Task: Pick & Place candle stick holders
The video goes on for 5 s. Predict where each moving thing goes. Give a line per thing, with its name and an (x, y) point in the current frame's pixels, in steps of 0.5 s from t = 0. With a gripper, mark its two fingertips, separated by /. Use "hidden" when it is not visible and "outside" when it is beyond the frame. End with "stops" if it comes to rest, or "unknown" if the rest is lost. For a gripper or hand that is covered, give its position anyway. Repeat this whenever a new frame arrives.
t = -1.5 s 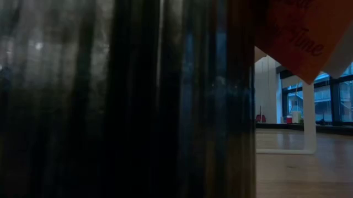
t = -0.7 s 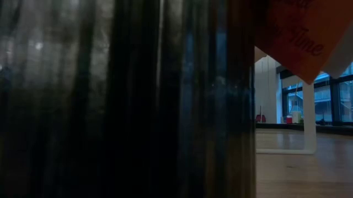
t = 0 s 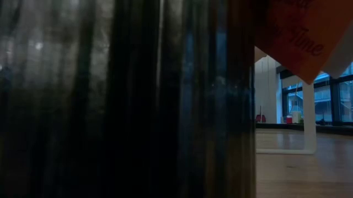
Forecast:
shiny cylindrical candle holder with orange label: (128, 98) (128, 98) (128, 98) (174, 98) (270, 99) (326, 99) (330, 99) (327, 99) (329, 99) (331, 99) (340, 93)
left gripper: outside outside outside outside outside (266, 21)/(284, 4) outside outside outside (298, 74)/(331, 50) (325, 73)/(343, 51)

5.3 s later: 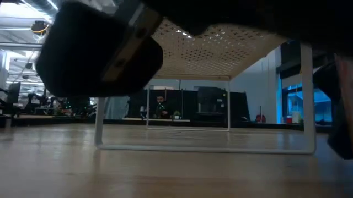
shiny cylindrical candle holder with orange label: (346, 88) (345, 79) hidden hidden hidden hidden hidden hidden hidden hidden (297, 3)

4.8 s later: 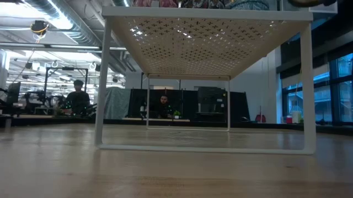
shiny cylindrical candle holder with orange label: (306, 2) (283, 4) (274, 4) hidden hidden hidden hidden hidden hidden hidden hidden

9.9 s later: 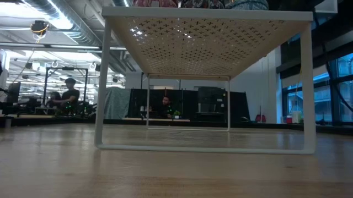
right gripper: outside outside outside outside (323, 7)/(331, 3) (319, 9)/(329, 3) (311, 19)/(319, 10) (305, 25)/(315, 15) (301, 28)/(314, 16) (292, 35)/(305, 23) (285, 42)/(297, 32)

